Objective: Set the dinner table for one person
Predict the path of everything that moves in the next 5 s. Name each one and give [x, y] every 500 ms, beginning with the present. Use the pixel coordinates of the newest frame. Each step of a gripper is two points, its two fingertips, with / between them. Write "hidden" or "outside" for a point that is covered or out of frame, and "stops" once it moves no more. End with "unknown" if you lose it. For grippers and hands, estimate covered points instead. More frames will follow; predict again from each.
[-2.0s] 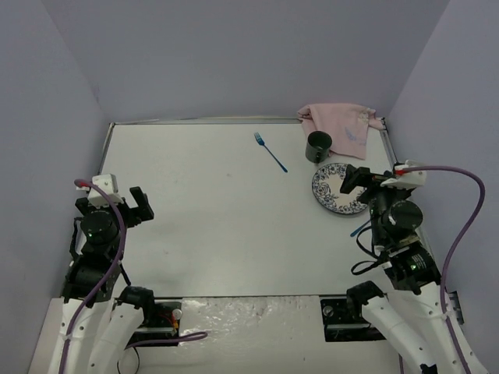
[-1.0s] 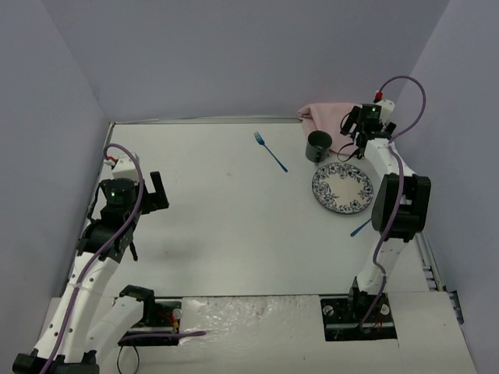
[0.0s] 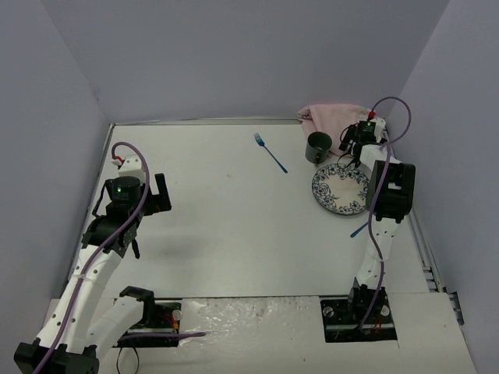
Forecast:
pink cloth placemat: [340, 128] [341, 129] [342, 127] [341, 127] [342, 116] [344, 99] [260, 97] [207, 185] [218, 199] stops
robot's left gripper: [133, 199]/[165, 195] [133, 199]/[165, 195] [133, 199]/[165, 195] [134, 199]/[166, 195] [134, 199]/[165, 195] [133, 199]/[164, 195] [129, 200]/[161, 195] [133, 210]/[164, 203] [159, 251]/[184, 238] [166, 250]/[188, 236] [172, 244]/[174, 243]
robot's right gripper: [347, 149]/[369, 159] [357, 151]/[359, 152] [364, 120]/[365, 120] [344, 126]/[345, 126] [359, 63]/[361, 64] [344, 8]/[347, 8] outside [252, 139]/[254, 138] [291, 193]/[293, 193] [290, 197]/[292, 197] [292, 199]/[294, 199]

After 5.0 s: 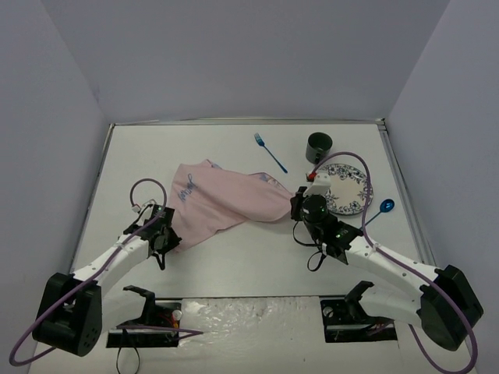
pink cloth placemat: [221, 200] [236, 196] [211, 197] [228, 160] [223, 151] [217, 194] [211, 207] [209, 172] [230, 135] [239, 133] [218, 193]
robot's left gripper: [172, 244]/[174, 243] [146, 161]/[147, 161] [120, 144]/[122, 143] [154, 92]/[155, 92] [137, 128]/[138, 128] [130, 189]/[131, 189] [119, 205]/[120, 205] [124, 119]/[125, 118] [143, 68]/[144, 68] [159, 81]/[160, 80] [139, 182]/[140, 182]
robot's right gripper: [292, 199]/[294, 199] [303, 161]/[305, 161] [306, 152]/[308, 152] [311, 132]/[313, 132] [281, 181]/[282, 180] [257, 257]/[258, 256] [266, 257]/[268, 256] [287, 161]/[289, 161] [321, 103]/[324, 103] [319, 119]/[322, 119] [277, 212]/[279, 211]

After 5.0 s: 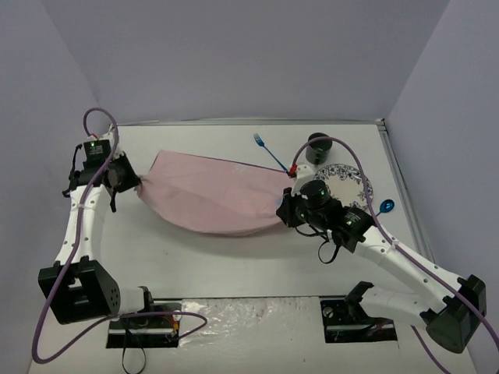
pink cloth placemat: [218, 192] [215, 212] [214, 219] [214, 219] [214, 219] [213, 218] [208, 217] [209, 212] [212, 206] stops
robot's left gripper: [139, 183]/[140, 182] [112, 224]/[128, 214] [118, 184]/[145, 172] [136, 180]/[160, 172] [141, 183]/[164, 176] [149, 179]/[158, 176] [154, 169]/[155, 169] [165, 154]/[166, 154] [160, 145]/[169, 145] [126, 134]/[154, 129] [125, 200]/[137, 194]
robot's right gripper: [278, 212]/[279, 212] [275, 248]/[294, 244] [280, 194]/[302, 193] [282, 179]/[303, 178] [286, 183]/[306, 180] [291, 180]/[297, 179] [292, 184]/[294, 185] [297, 189]/[299, 190] [296, 186]/[302, 188] [275, 170]/[295, 172] [253, 233]/[260, 230]

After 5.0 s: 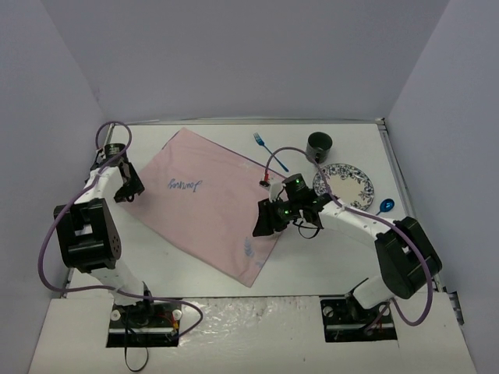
robot's left gripper: [127, 199]/[137, 194] [133, 202]/[139, 199] [130, 196]/[135, 193] [128, 197]/[137, 192] [130, 171]/[144, 163] [162, 166]/[173, 161] [161, 165]/[171, 160] [157, 165]/[168, 160] [148, 150]/[171, 141] [123, 173]/[153, 164] [130, 199]/[160, 192]
robot's right gripper: [253, 235]/[259, 232] [250, 266]/[251, 265] [252, 267]/[253, 267] [259, 258]/[261, 258] [273, 201]/[276, 201] [279, 189]/[282, 190] [289, 190]/[293, 191] [296, 188]/[301, 189] [301, 160]/[319, 166] [327, 194]/[346, 212] [340, 204]/[354, 227]

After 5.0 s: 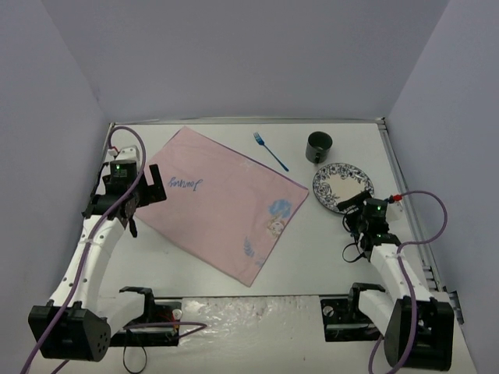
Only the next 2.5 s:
robot's right gripper: [340, 204]/[354, 227] [346, 201]/[353, 222] [349, 196]/[352, 212] [350, 207]/[351, 210] [354, 211]/[354, 213] [347, 210]/[348, 212]

